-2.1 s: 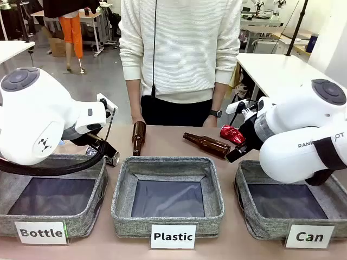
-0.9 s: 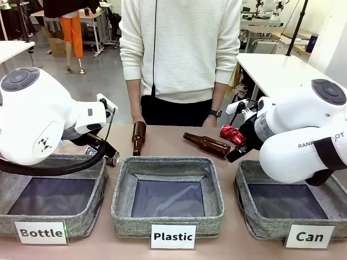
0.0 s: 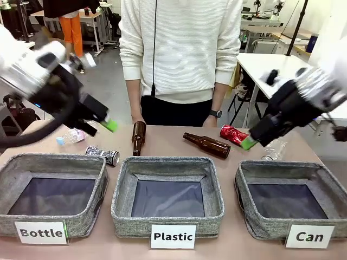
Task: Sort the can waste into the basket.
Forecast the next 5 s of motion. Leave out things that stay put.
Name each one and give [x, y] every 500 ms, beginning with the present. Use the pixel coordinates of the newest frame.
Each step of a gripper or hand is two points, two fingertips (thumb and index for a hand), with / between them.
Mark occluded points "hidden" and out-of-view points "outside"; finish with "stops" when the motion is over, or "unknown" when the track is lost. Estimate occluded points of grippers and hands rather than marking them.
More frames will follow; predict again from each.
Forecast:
large clear plastic bottle: [277, 144] [277, 144] [277, 144] [277, 144] [277, 144] [277, 144] [272, 137] [243, 99] [197, 66] [177, 113] [170, 180]
hand on the left: [144, 128]/[140, 135] [144, 128]/[140, 135] [144, 128]/[140, 135] [144, 128]/[140, 135] [144, 128]/[140, 135] [143, 128]/[139, 135] [144, 128]/[139, 135] [144, 128]/[140, 135] [144, 128]/[139, 135] [141, 127]/[136, 134] [137, 125]/[133, 131]
hand on the right: [203, 129]/[207, 137] [203, 129]/[207, 137] [203, 130]/[207, 138] [204, 130]/[208, 138] [203, 126]/[205, 133] [211, 114]/[214, 120] [258, 129]/[279, 139] [237, 92]/[248, 105] [208, 71]/[182, 77] [182, 101]/[179, 129] [165, 162]/[169, 182]
robot's left gripper: [115, 127]/[97, 132] [16, 63]/[17, 90] outside outside outside outside [22, 82]/[18, 96] [77, 109]/[71, 98] [83, 117]/[79, 100] [71, 115]/[74, 99] [9, 112]/[23, 94]
robot's right gripper: [263, 145]/[246, 145] [346, 115]/[344, 92] outside outside outside stops

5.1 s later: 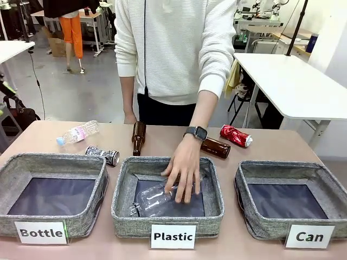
brown glass bottle: [209, 145] [209, 145] [209, 145] [209, 145] [209, 145] [209, 145] [209, 145] [196, 119] [185, 73] [180, 63] [154, 95]
black and silver can: [102, 155] [102, 155] [102, 155] [102, 155] [102, 155] [102, 155] [102, 155] [102, 155] [102, 155] [102, 152] [78, 126]
hand on the left: [137, 124]/[132, 131] [134, 126]/[130, 133] [134, 126]/[130, 133] [134, 126]/[130, 133] [140, 125]/[136, 132] [156, 119]/[152, 124] [192, 133]/[198, 136] [189, 109]/[190, 120] [177, 74]/[189, 86] [171, 63]/[182, 79] [153, 90]/[150, 106]
hand on the right: [162, 174]/[166, 192] [181, 85]/[178, 93] [189, 101]/[188, 109] [197, 117]/[199, 125] [203, 127]/[207, 135] [207, 127]/[211, 135] [207, 127]/[210, 135] stops
robot's left gripper: [1, 114]/[15, 95] outside/[11, 103] [27, 120]/[39, 101] [77, 125]/[88, 109] [98, 141]/[109, 127] [99, 155]/[109, 142] [96, 162]/[108, 151] [99, 162]/[108, 153] [100, 162]/[105, 156] [100, 161]/[104, 157] [96, 147]/[99, 142]

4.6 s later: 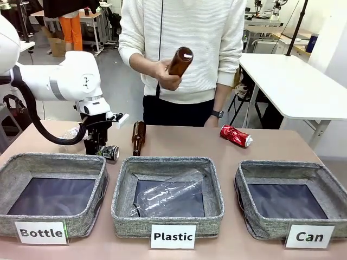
brown glass bottle: [179, 64] [148, 102] [103, 152] [62, 193] [61, 196] stops
black and silver can: [102, 152] [72, 120] [54, 101] hidden hidden hidden [22, 79] [105, 92] [190, 117] [214, 141] [237, 165]
hand on the left: [170, 63]/[181, 80] [149, 96]/[143, 113] [112, 145]/[92, 159] [75, 182]/[49, 193] [103, 134]/[87, 141] [133, 112]/[128, 119] [134, 125]/[130, 133] [133, 126]/[130, 133] [133, 126]/[130, 133] outside outside
hand on the right: [204, 127]/[208, 135] [204, 127]/[208, 135] [205, 126]/[208, 134] [205, 125]/[208, 131] [201, 125]/[204, 133] [195, 125]/[198, 132] [194, 125]/[198, 131] [196, 125]/[200, 132] [196, 126]/[200, 133] outside outside
robot's left gripper: [100, 161]/[104, 156] [92, 140]/[95, 135] [17, 100]/[21, 94] outside outside outside outside [111, 101]/[113, 96] [225, 129]/[223, 123] [285, 185]/[282, 176] [293, 185]/[290, 176]

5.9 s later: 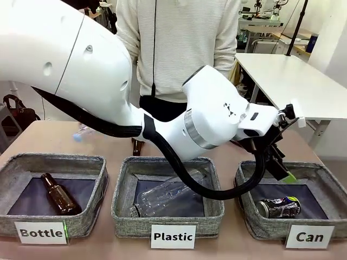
small plastic bottle with blue cap: [89, 127] [159, 83] [175, 56] [171, 74] [160, 120] [150, 165] [143, 193] stops
hand on the left: outside [155, 78]/[162, 89] [164, 59]/[185, 64] [162, 72]/[181, 77] [161, 104]/[170, 113] [160, 137]/[159, 149] [155, 151]/[149, 165] [144, 140]/[139, 151] [132, 128]/[128, 136] [131, 126]/[127, 133] [137, 121]/[133, 127]
hand on the right: outside outside [204, 127]/[207, 135] [204, 127]/[208, 135] [205, 127]/[209, 135] [206, 127]/[209, 135] [204, 127]/[208, 134] [200, 126]/[204, 133] [196, 125]/[200, 132] [195, 126]/[199, 133] [199, 127]/[202, 134]
robot's left gripper: [293, 182]/[285, 159] [250, 155]/[239, 140] [157, 87]/[140, 89] [37, 61]/[30, 80] outside outside outside stops
robot's right gripper: outside outside outside [303, 121]/[309, 91] [290, 119]/[296, 85] [293, 119]/[298, 85] [293, 119]/[298, 85] [285, 117]/[285, 86] [273, 116]/[258, 105] [261, 120]/[244, 121] [242, 132]/[227, 135]

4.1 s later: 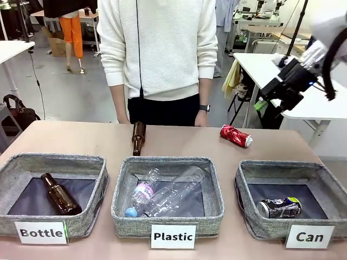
brown glass bottle: [139, 138] [139, 138] [139, 138] [139, 138] [152, 121] [167, 79] [161, 60] [102, 115] [45, 177] [31, 195] [32, 194]
crushed red can: [236, 136] [236, 136] [237, 136] [238, 135] [238, 136] [237, 136] [236, 135] [239, 124] [266, 119] [293, 135] [296, 156]
hand on the left: [130, 126]/[126, 133] [131, 126]/[127, 133] [138, 119]/[135, 125] [146, 113]/[143, 118] [159, 111]/[148, 125] [163, 73]/[173, 86] [152, 54]/[174, 63] [106, 107]/[101, 115] [54, 166]/[32, 180] [67, 154]/[48, 165] [103, 125]/[90, 132]
hand on the right: [195, 125]/[199, 132] [195, 126]/[198, 134] [200, 127]/[203, 135] [204, 127]/[208, 135] [205, 127]/[209, 135] [205, 127]/[209, 135] [205, 128]/[209, 136] [205, 128]/[209, 136] [205, 126]/[208, 133] [202, 126]/[205, 134] [199, 127]/[203, 135]
robot's right gripper: [272, 117]/[256, 110] [256, 122]/[240, 123] [241, 135]/[227, 137] [243, 136]/[229, 139] [244, 138]/[229, 142] [237, 141]/[234, 142] [240, 140]/[232, 142] [238, 136]/[231, 137] [264, 122]/[258, 120] [298, 147]/[297, 146] [301, 159]/[300, 158]

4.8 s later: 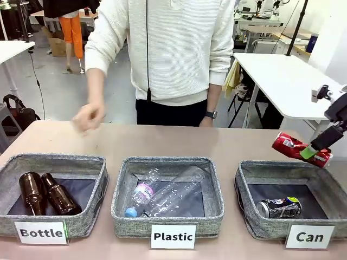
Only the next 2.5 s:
black and silver can: [279, 208] [281, 208] [284, 209] stops
crushed red can: [301, 150] [288, 166] [275, 182] [277, 190] stops
hand on the left: [97, 125]/[81, 132] [112, 125]/[102, 132] [127, 125]/[122, 132] [133, 125]/[129, 132] [134, 125]/[129, 132] [143, 126]/[139, 133]
robot's right gripper: [301, 159]/[299, 158] [302, 159]/[300, 158] [305, 157]/[303, 155] [300, 148]/[300, 140] [309, 116]/[324, 86] [310, 113]/[322, 83]

